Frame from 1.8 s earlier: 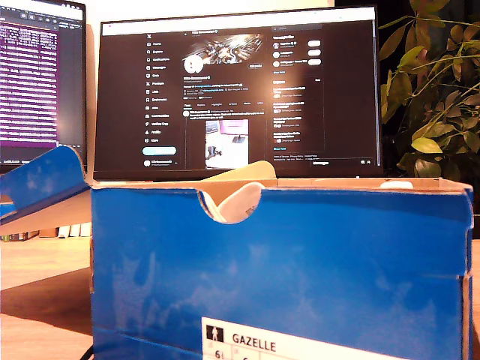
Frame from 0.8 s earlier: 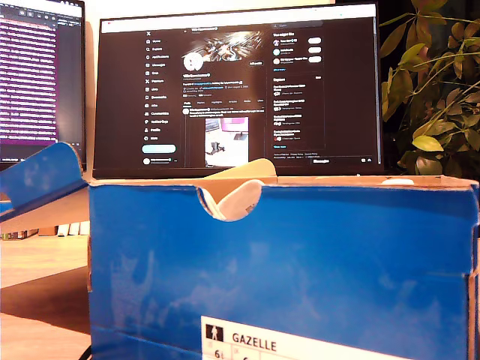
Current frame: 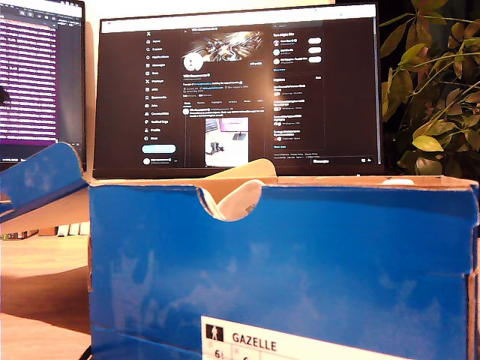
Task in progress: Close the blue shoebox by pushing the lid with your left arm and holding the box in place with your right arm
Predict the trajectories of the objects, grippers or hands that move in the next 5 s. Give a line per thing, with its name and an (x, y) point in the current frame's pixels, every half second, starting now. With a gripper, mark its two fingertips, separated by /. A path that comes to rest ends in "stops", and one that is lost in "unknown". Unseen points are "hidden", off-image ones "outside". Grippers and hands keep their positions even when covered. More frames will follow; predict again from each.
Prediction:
blue shoebox lid: (79, 193) (79, 193) (79, 191) (93, 173) (135, 123) (178, 88) (231, 84) (275, 132) (295, 178) (289, 202) (289, 202)
left gripper: outside outside (25, 228)/(17, 220) (31, 172)/(22, 165) (68, 87)/(57, 80) (101, 49)/(90, 43) outside outside outside (144, 2)/(135, 1) outside

